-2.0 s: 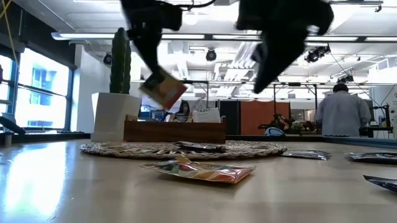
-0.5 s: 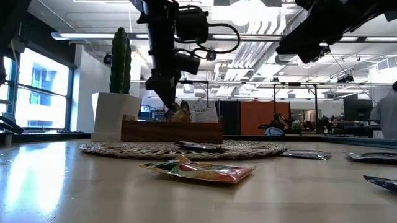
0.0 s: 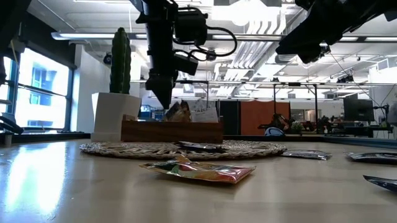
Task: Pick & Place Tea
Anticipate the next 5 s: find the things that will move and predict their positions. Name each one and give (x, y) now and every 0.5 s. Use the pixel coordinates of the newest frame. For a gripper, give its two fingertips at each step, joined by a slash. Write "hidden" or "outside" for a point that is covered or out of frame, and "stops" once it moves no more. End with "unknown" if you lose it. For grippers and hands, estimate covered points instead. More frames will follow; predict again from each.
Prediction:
orange tea packet: (177, 118) (176, 118) (176, 118) (174, 116) (169, 112) (170, 119) (171, 120) stops
robot's left gripper: (169, 104)/(168, 109) (167, 107)/(166, 111) (168, 112)/(168, 114) (168, 114)/(168, 114) (165, 105)/(165, 105) (164, 109)/(162, 112) (163, 99)/(162, 103) (154, 63)/(156, 63) (138, 79)/(139, 78) (142, 77)/(142, 76) (142, 77)/(142, 75)
robot's right gripper: (279, 46)/(275, 52) (278, 49)/(275, 54) (276, 57)/(273, 62) (275, 55)/(273, 60) (275, 54)/(272, 59) (275, 54)/(272, 59) (266, 52)/(264, 56) (214, 79)/(215, 80) (174, 105)/(174, 105) (169, 118)/(169, 118) (168, 76)/(168, 76)

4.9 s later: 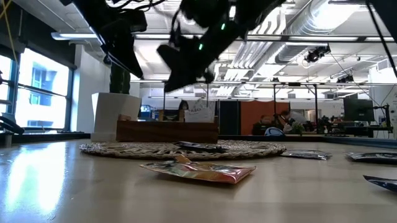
orange tea packet: (198, 171) (198, 171) (198, 171) (198, 171) (198, 170) (198, 171) (196, 172) (190, 172) (189, 171) (178, 147) (158, 113)
robot's left gripper: (142, 77)/(142, 76) (137, 70)/(136, 65) (134, 65)/(133, 60) stops
robot's right gripper: (166, 90)/(166, 90) (184, 31)/(184, 33) (189, 57)/(182, 65) (167, 123)/(153, 125) (168, 171)/(155, 169) (159, 115)/(146, 119) (183, 158)/(165, 150) (192, 207)/(172, 196) (188, 208)/(187, 208) (163, 148)/(163, 148) (162, 71)/(162, 71)

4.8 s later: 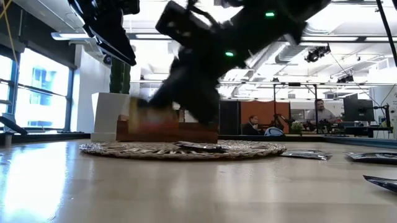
orange tea packet: (154, 116) (163, 109) (169, 108) (171, 118) (172, 122) stops
dark green tea packet: (305, 154) (305, 154) (305, 154) (305, 154) (305, 154) (305, 154) (305, 154) (305, 154) (304, 154) (265, 74) (178, 63)
black foil tea packet: (375, 158) (375, 158) (375, 158) (375, 158) (375, 158) (375, 158) (375, 158) (375, 158) (375, 158) (391, 159) (394, 159)
robot's left gripper: (136, 65)/(135, 59) (137, 65)/(136, 61) (137, 65)/(136, 61) (137, 65)/(136, 61) (130, 56)/(129, 49) (115, 32)/(114, 26) (120, 40)/(120, 35) (122, 40)/(122, 34) (123, 40)/(126, 35) (124, 39)/(126, 35) (133, 30)/(134, 25)
robot's right gripper: (153, 101)/(153, 101) (170, 89)/(170, 89) (172, 97)/(172, 97) (171, 97)/(174, 92) (181, 56)/(183, 53) (225, 53)/(222, 58) (307, 122)/(302, 124) (318, 171)/(310, 166) (332, 179)/(330, 178) (292, 66)/(292, 66) (183, 48)/(183, 48)

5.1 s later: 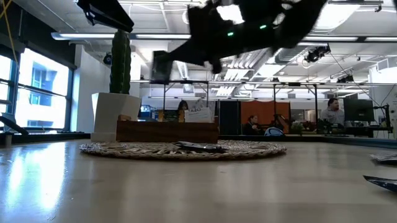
dark green tea packet: (161, 68) (151, 93) (143, 116) (145, 123) stops
robot's left gripper: (133, 30)/(134, 26) (130, 34)/(131, 30) (130, 35)/(130, 30) (127, 40)/(128, 36) (122, 45)/(123, 41) (124, 44)/(125, 40) (124, 45)/(125, 41) (123, 47)/(124, 43) (122, 47)/(123, 43) (122, 47)/(123, 43) (120, 48)/(120, 42)
robot's right gripper: (169, 56)/(169, 56) (144, 100)/(144, 100) (148, 102)/(150, 102) (138, 59)/(140, 61) (185, 89)/(182, 89) (233, 151)/(227, 146) (221, 142)/(220, 144) (212, 140)/(220, 141) (210, 139)/(218, 138) (219, 155)/(222, 153) (214, 113)/(214, 113)

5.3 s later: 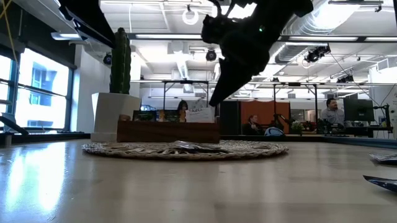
dark green tea packet: hidden hidden hidden hidden hidden (0, 155) (50, 135) (128, 83) (141, 110) (142, 116) (144, 120)
robot's left gripper: (117, 47)/(115, 40) (117, 47)/(115, 40) (122, 46)/(119, 39) (45, 95)/(36, 86) outside outside (57, 134)/(56, 135) (133, 83)/(133, 83) (140, 113)/(140, 113) (141, 115)/(141, 115) (143, 122)/(143, 122)
robot's right gripper: (212, 106)/(213, 106) (212, 104)/(213, 104) (199, 93)/(199, 93) (180, 83)/(181, 83) (181, 84)/(182, 85) (180, 83)/(181, 83) (183, 84)/(185, 84) (215, 66)/(216, 67) stops

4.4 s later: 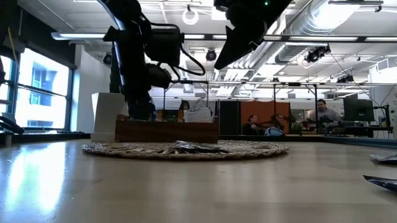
dark green tea packet: (141, 116) (144, 120) (146, 124) stops
robot's left gripper: (141, 116)/(141, 116) (143, 122)/(143, 122) (142, 114)/(144, 119) (130, 86)/(130, 92) (110, 70)/(113, 72) (91, 86)/(94, 87) (92, 86)/(94, 88) (92, 86)/(95, 87) (104, 83)/(108, 83) (126, 71)/(132, 68) (130, 69)/(135, 65)
robot's right gripper: (217, 69)/(218, 69) (217, 69)/(218, 69) (216, 69)/(217, 70) (218, 94)/(218, 94) (210, 108)/(206, 107) (202, 132)/(194, 127) (200, 154)/(192, 144) (199, 153)/(196, 150) (199, 152)/(198, 151) (203, 131)/(200, 128) (206, 138)/(200, 131)

